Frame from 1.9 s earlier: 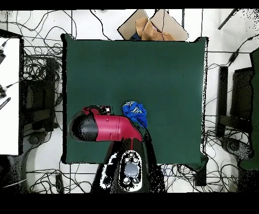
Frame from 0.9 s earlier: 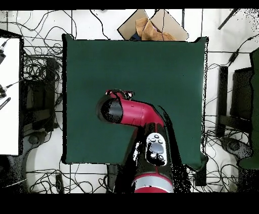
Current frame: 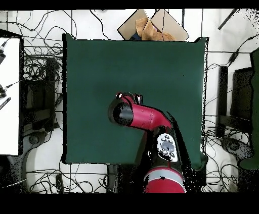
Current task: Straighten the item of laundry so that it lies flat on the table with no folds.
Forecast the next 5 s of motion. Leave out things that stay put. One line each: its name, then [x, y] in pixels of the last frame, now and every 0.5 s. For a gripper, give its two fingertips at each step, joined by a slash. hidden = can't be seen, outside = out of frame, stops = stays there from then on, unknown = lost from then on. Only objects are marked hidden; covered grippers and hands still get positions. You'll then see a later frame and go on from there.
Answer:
blue printed T-shirt: hidden [135, 113] [135, 113] [135, 113] [135, 113] [135, 113] [135, 114] [135, 115] [133, 116] [129, 118] [122, 120]
gripper: [128, 94]/[136, 95] [125, 106]/[132, 107] [123, 113]/[130, 113] [121, 111]/[128, 111] [123, 110]/[130, 110] [131, 114]/[138, 115] [138, 121]/[145, 123] [139, 125]/[146, 126] [135, 125]/[136, 125] [124, 129]/[124, 129] [120, 129]/[120, 129]

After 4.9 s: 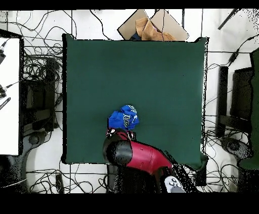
blue printed T-shirt: [124, 120] [117, 119] [107, 116] [95, 112] [85, 107] [79, 99] [92, 87] [123, 81] [135, 83] [134, 86] [135, 95]
gripper: [121, 130]/[121, 130] [109, 126]/[109, 126] [93, 128]/[93, 128] [76, 128]/[76, 128] [64, 118]/[64, 118] [56, 108]/[56, 108] [102, 78]/[102, 78] [154, 88]/[154, 88] [159, 108]/[159, 108] [139, 123]/[139, 123] [145, 135]/[145, 135]

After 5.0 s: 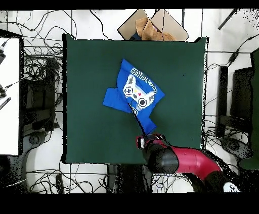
blue printed T-shirt: [135, 95] [138, 106] [137, 120] [133, 135] stops
gripper: [145, 135]/[145, 135] [155, 146]/[155, 146] [133, 165]/[133, 165] [108, 181]/[112, 181] [114, 160]/[122, 160] [119, 134]/[127, 134] [109, 142]/[117, 142] [108, 128]/[116, 128] [115, 122]/[123, 123] [125, 127]/[132, 128] [125, 138]/[132, 139]

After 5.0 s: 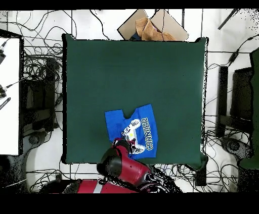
blue printed T-shirt: [133, 135] [133, 135] [133, 135] [133, 135] [133, 135] [133, 134] [136, 133] [141, 131] [144, 131] stops
gripper: [125, 138]/[132, 139] [127, 138]/[134, 139] [130, 134]/[137, 136] [133, 138]/[139, 140] [134, 140]/[140, 143] [135, 140]/[141, 143] [140, 138]/[146, 140] [151, 134]/[157, 137] [157, 131]/[163, 134] [159, 129]/[165, 132] [151, 138]/[157, 141]

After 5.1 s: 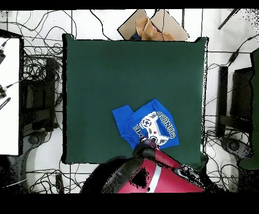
gripper: [147, 141]/[153, 145] [134, 146]/[141, 149] [129, 129]/[136, 131] [113, 114]/[120, 116] [111, 111]/[119, 113] [129, 108]/[136, 111] [140, 113]/[140, 113] [121, 123]/[121, 123] [124, 116]/[124, 116] [136, 112]/[136, 112] [127, 125]/[127, 125]

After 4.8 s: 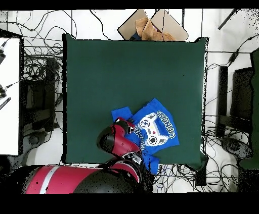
blue printed T-shirt: [145, 131] [140, 136] stops
gripper: [132, 120]/[132, 120] [114, 135]/[114, 135] [102, 139]/[102, 139] [104, 134]/[104, 134] [109, 120]/[109, 120] [136, 107]/[136, 107] [145, 116]/[145, 116] [147, 130]/[147, 130] [155, 129]/[155, 129] [159, 132]/[159, 132] [158, 137]/[158, 137]

